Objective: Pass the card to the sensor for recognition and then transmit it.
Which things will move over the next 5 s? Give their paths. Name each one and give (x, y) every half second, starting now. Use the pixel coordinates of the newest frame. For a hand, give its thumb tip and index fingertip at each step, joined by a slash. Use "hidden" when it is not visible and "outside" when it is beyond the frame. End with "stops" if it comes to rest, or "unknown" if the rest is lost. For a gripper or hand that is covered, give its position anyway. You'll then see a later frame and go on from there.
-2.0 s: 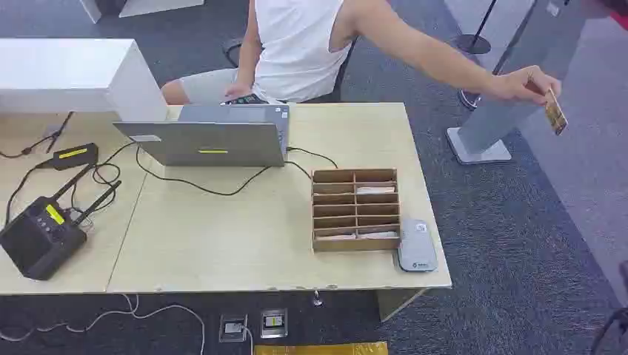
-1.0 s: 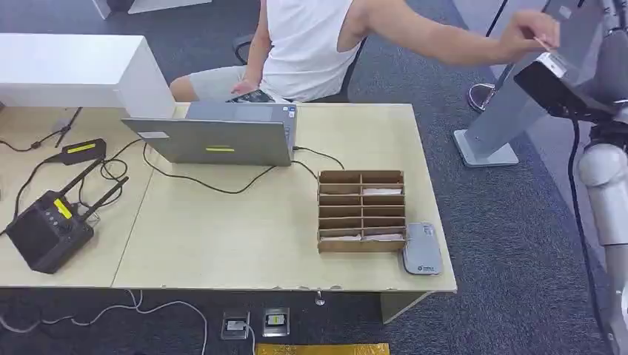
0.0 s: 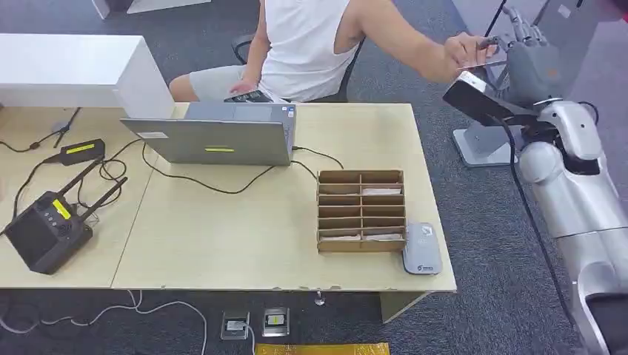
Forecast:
gold printed card: (477, 66) (477, 65) (483, 120) hidden hidden hidden hidden hidden hidden (459, 105) (443, 103)
robot hand: (486, 75)/(479, 45) (484, 71)/(478, 58) (486, 125)/(482, 114) (485, 186)/(483, 177) (461, 211)/(458, 201) (446, 217)/(443, 206) (442, 218)/(438, 208) (436, 226)/(432, 217) (435, 224)/(431, 216) (450, 142)/(444, 132) (441, 109)/(434, 100)
human hand on the left: (231, 91)/(237, 99) (229, 91)/(237, 99) (227, 93)/(235, 100) (226, 98)/(235, 101) (227, 98)/(235, 101) (230, 96)/(234, 101) (229, 95)/(234, 101) (224, 96)/(233, 101) (227, 100)/(234, 102) (241, 96)/(233, 95) (243, 90)/(231, 87)
human hand on the right: (458, 68)/(471, 62) (385, 93)/(398, 91) (337, 145)/(341, 151) (336, 146)/(339, 151) (336, 149)/(341, 154) (336, 150)/(341, 155) (336, 151)/(341, 156) (335, 150)/(339, 155) (356, 148)/(359, 154) (403, 124)/(424, 115) (417, 109)/(443, 97)

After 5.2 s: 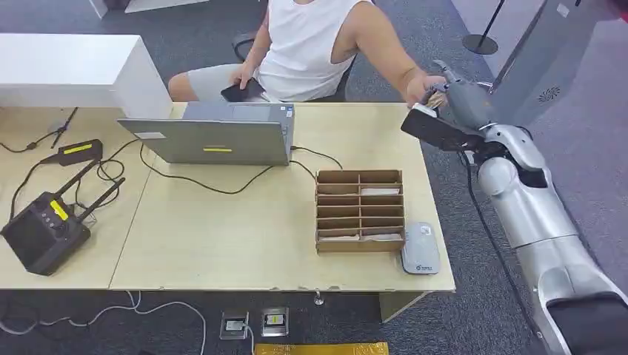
gold printed card: (433, 102) (348, 141) (326, 136) (321, 133) (313, 129) stops
black smartphone: (243, 91) (123, 2) (70, 44) stops
robot hand: (431, 109)/(424, 100) (407, 140)/(423, 80) (421, 156)/(439, 94) (411, 199)/(418, 133) (400, 234)/(399, 172) (386, 241)/(392, 194) (376, 243)/(385, 194) (370, 244)/(381, 183) (375, 250)/(381, 192) (380, 257)/(381, 201) (384, 260)/(383, 206)
human hand on the left: (241, 87)/(230, 84) (126, 4)/(106, 3) (57, 37)/(47, 41) (222, 77)/(213, 76) (250, 105)/(257, 110) (247, 105)/(254, 110) stops
human hand on the right: (413, 105)/(439, 95) (358, 134)/(362, 140) (332, 135)/(335, 143) (325, 130)/(325, 138) (311, 127)/(315, 135) stops

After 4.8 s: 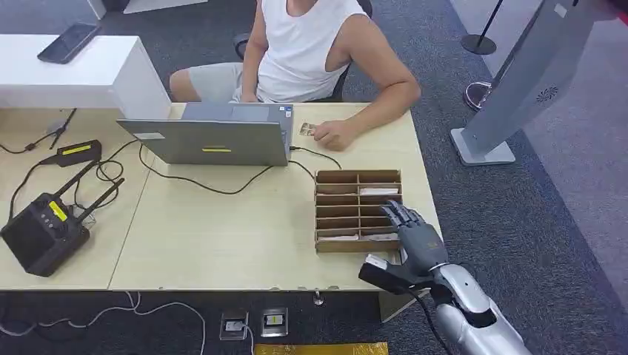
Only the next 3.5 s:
pale card: (383, 236) (383, 236) (383, 236) (383, 236) (383, 235) (390, 216) (423, 133) (437, 78)
robot hand: (383, 261)/(382, 207) (385, 258)/(385, 204) (386, 256)/(386, 200) (386, 251)/(385, 205) (388, 242)/(383, 222) (396, 220)/(390, 211) (430, 137)/(423, 128) (446, 83)/(439, 71)
human hand on the right: (313, 128)/(315, 136) (312, 129)/(315, 136) (313, 129)/(315, 136) (313, 128)/(315, 136) (313, 128)/(315, 136) (313, 129)/(316, 137) (330, 115)/(344, 124) (408, 54)/(442, 71)

